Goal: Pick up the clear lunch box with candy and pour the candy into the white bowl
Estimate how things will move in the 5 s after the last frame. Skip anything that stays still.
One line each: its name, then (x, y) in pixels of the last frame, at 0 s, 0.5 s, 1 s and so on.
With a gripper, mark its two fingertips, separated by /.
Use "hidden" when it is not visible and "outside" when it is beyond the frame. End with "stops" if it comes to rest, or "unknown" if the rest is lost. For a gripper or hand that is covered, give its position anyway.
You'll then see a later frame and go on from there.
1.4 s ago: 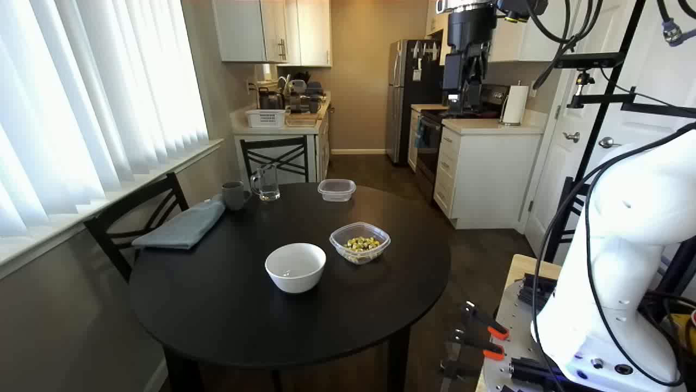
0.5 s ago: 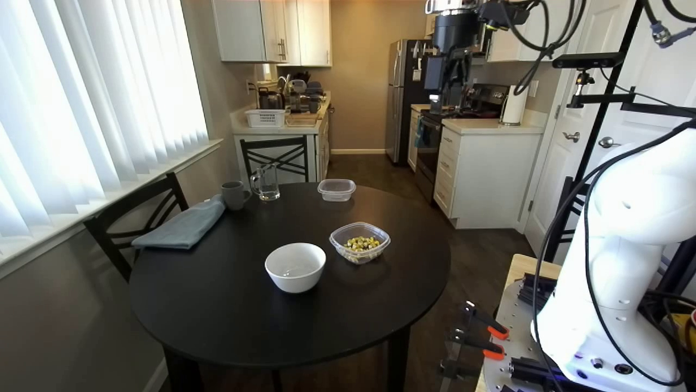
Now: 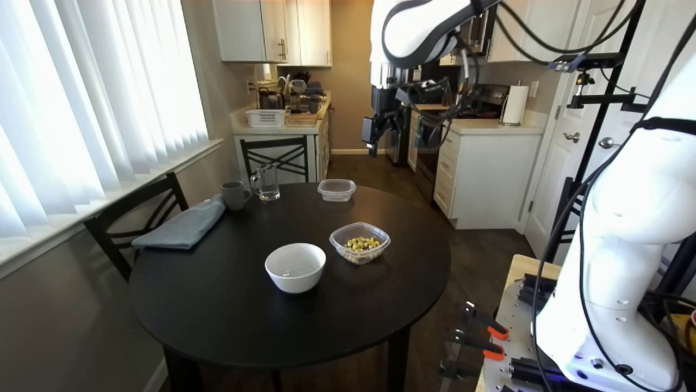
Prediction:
clear plastic lunch box: (360, 243) (360, 243) (360, 243) (360, 243) (360, 243) (360, 243) (360, 243) (358, 241) (356, 240) (354, 238) (350, 229)
yellow wrapped candy: (361, 245) (361, 245) (361, 245) (361, 245) (361, 245) (361, 245) (362, 245) (359, 243) (356, 241) (353, 238) (349, 230)
gripper: (394, 146)/(374, 155) (382, 172)/(363, 184) (382, 167)/(363, 179) (364, 204)/(340, 210) (354, 222)/(328, 223) (347, 238)/(324, 241) (345, 245)/(326, 249) (335, 249)/(328, 251) (332, 242)/(330, 243) (325, 239)/(324, 239) (321, 224)/(320, 224)

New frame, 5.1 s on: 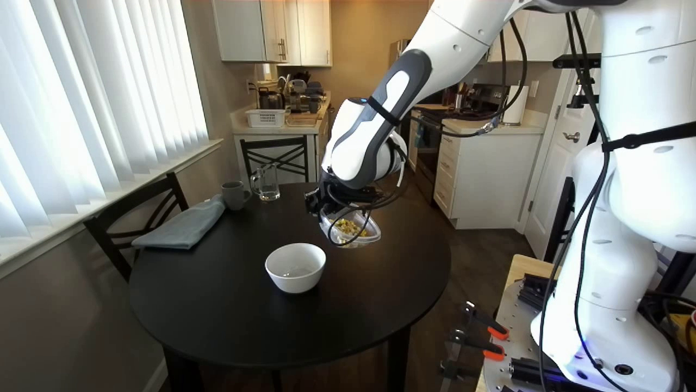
clear plastic lunch box: (349, 228) (330, 213) (310, 199) (318, 215) (321, 235) (319, 237) (307, 231) (302, 224) (296, 215) (282, 224) (278, 222)
yellow wrapped candy: (348, 229) (330, 219) (312, 209) (316, 227) (320, 247) (318, 249) (306, 243) (303, 239) (297, 231) (282, 241) (277, 240)
gripper: (320, 222)/(318, 222) (290, 207)/(288, 207) (279, 190)/(277, 189) (298, 208)/(298, 207) (308, 229)/(308, 229) (308, 234)/(308, 233) (297, 229)/(297, 228) (296, 219)/(296, 218) (294, 203)/(294, 202) (278, 216)/(278, 214) (273, 210)/(274, 209)

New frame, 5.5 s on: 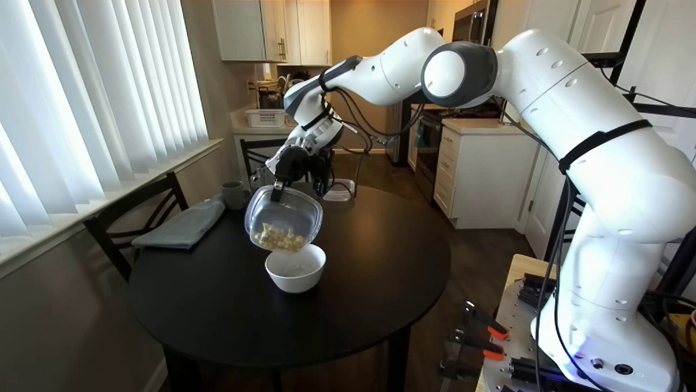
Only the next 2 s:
yellow wrapped candy: (281, 240) (284, 250) (296, 265) stops
gripper: (275, 203)/(275, 201) (270, 202)/(269, 200) (264, 199)/(264, 197) (260, 195)/(260, 193) (255, 190)/(255, 188)

